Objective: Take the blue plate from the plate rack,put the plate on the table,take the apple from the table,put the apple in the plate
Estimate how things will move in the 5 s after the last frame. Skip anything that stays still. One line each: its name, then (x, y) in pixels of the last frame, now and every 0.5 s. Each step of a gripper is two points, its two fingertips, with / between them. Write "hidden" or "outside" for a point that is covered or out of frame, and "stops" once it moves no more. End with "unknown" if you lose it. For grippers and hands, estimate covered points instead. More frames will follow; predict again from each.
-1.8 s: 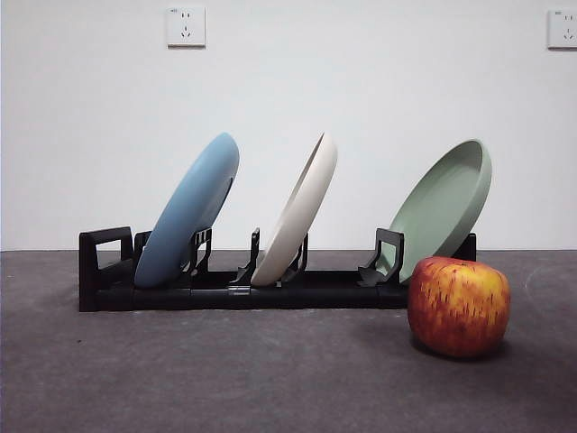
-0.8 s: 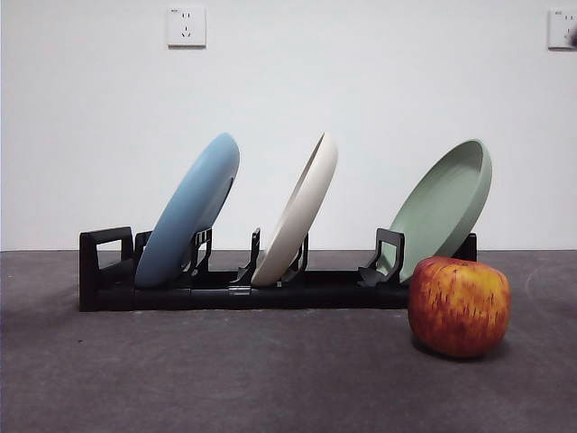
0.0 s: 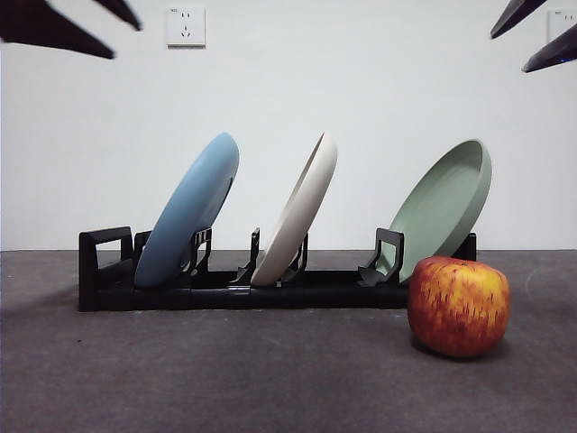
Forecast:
blue plate: (188, 210) (188, 210) (188, 210) (193, 192) (117, 56) (115, 40) (171, 172) (235, 338) (227, 340) stops
red and yellow apple: (459, 307) (459, 307) (459, 307) (459, 307) (459, 307) (459, 307) (459, 307) (459, 307) (459, 307) (459, 307) (395, 232)
left gripper: (114, 56)/(141, 28) (184, 102)/(212, 83) (203, 153)/(234, 142) (224, 134)/(233, 137) outside outside outside (314, 388)/(298, 359) (282, 176)/(258, 151) outside outside
right gripper: (491, 37)/(524, 70) (492, 38)/(525, 71) (492, 38)/(525, 71) (494, 41)/(526, 74) (498, 48)/(530, 80) (500, 51)/(532, 83) (500, 51)/(533, 84) (500, 51)/(533, 84) (469, 91)/(538, 135) (417, 223)/(519, 249) (339, 220)/(440, 235)

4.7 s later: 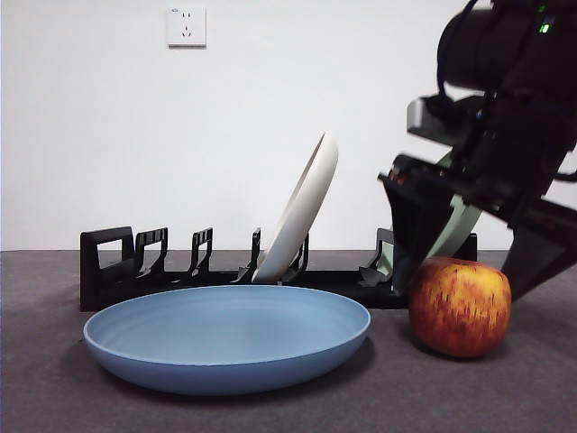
red and yellow apple: (459, 307) (355, 185) (272, 221) (240, 297) (226, 298) (231, 298) stops
right gripper: (398, 292)/(506, 300) (301, 174)/(398, 193) (222, 221)/(314, 224) (186, 303)/(283, 292) (229, 106)/(310, 135) outside (452, 144)/(454, 153) stops

